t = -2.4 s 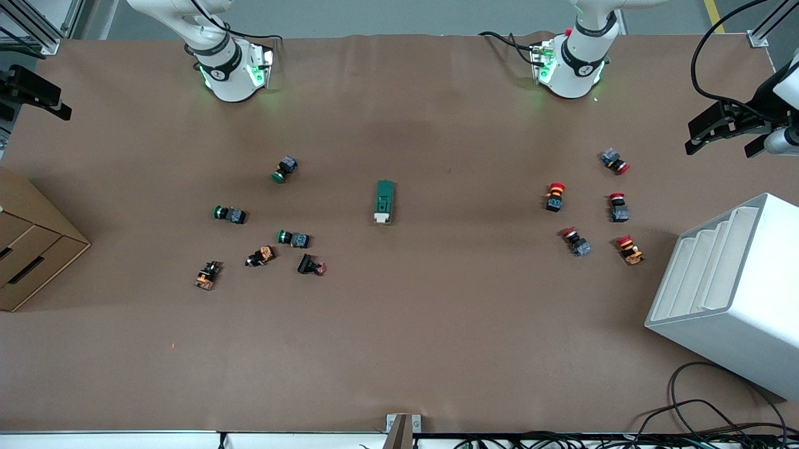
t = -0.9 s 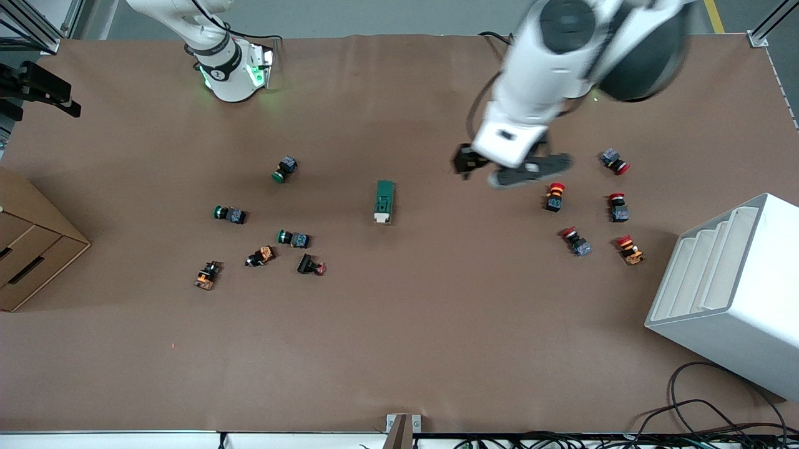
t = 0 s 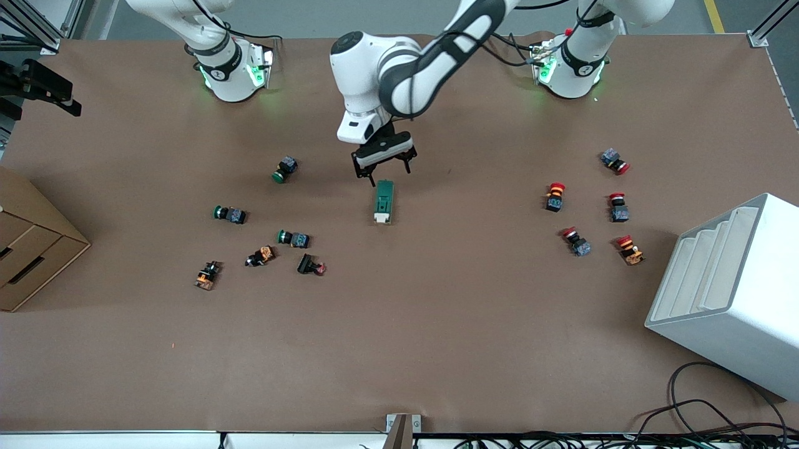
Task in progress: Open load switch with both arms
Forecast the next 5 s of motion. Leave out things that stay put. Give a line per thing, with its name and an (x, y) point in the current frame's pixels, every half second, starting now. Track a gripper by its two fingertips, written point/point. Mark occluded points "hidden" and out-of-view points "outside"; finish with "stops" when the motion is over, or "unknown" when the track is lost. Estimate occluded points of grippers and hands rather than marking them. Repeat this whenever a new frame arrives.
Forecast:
robot's left gripper: (374, 184)/(406, 172) (370, 183)/(399, 174) (373, 186)/(403, 182) stops
robot's right gripper: (23, 115)/(79, 112) (41, 156)/(93, 153) (63, 198)/(111, 196) (110, 196)/(153, 206) (229, 200)/(262, 225) (308, 203)/(326, 236) (370, 198)/(376, 230) (378, 197)/(381, 228) (376, 188)/(379, 219) (380, 175)/(384, 207) (379, 165)/(383, 197)

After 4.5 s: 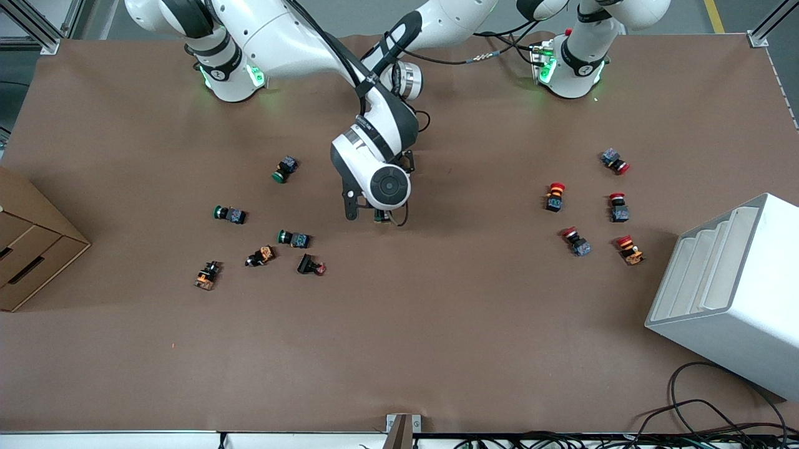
robot's left gripper: (374, 188)/(404, 187) (374, 188)/(404, 187) (374, 188)/(404, 187) (374, 188)/(404, 187) (374, 188)/(404, 188) (374, 189)/(403, 187) (374, 188)/(403, 184) (363, 184)/(394, 177) (362, 183)/(399, 172) (422, 186)/(467, 175) (550, 186)/(602, 176)
robot's right gripper: (381, 175)/(384, 207) (379, 164)/(383, 196) (380, 158)/(385, 191) (381, 156)/(385, 188) (381, 156)/(386, 187) (380, 157)/(385, 189) (351, 194)/(367, 224) (276, 230)/(307, 254) (191, 234)/(230, 251) (127, 230)/(173, 235) (63, 217)/(112, 218)

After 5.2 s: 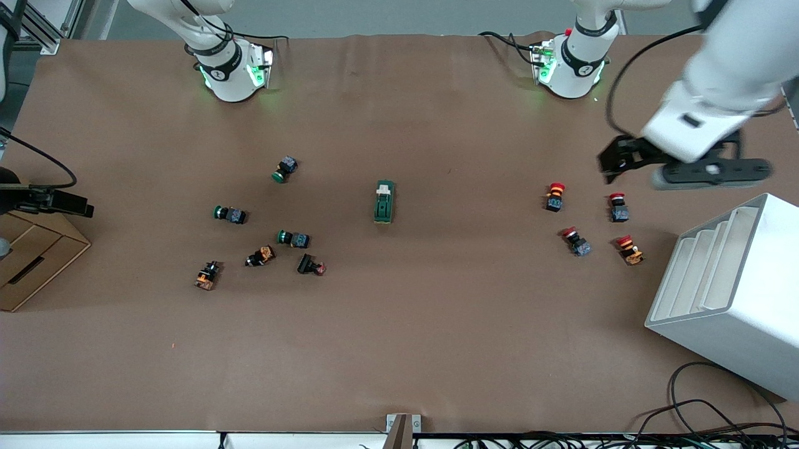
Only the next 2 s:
robot's left gripper: (611, 179)/(666, 177) (668, 137)/(724, 141) (659, 111)/(715, 116) (656, 126)/(710, 131) (660, 126)/(714, 130)
robot's right gripper: (41, 209)/(91, 212) (24, 166)/(77, 168) (39, 144)/(90, 145) (34, 132)/(86, 134) (27, 123)/(80, 124)

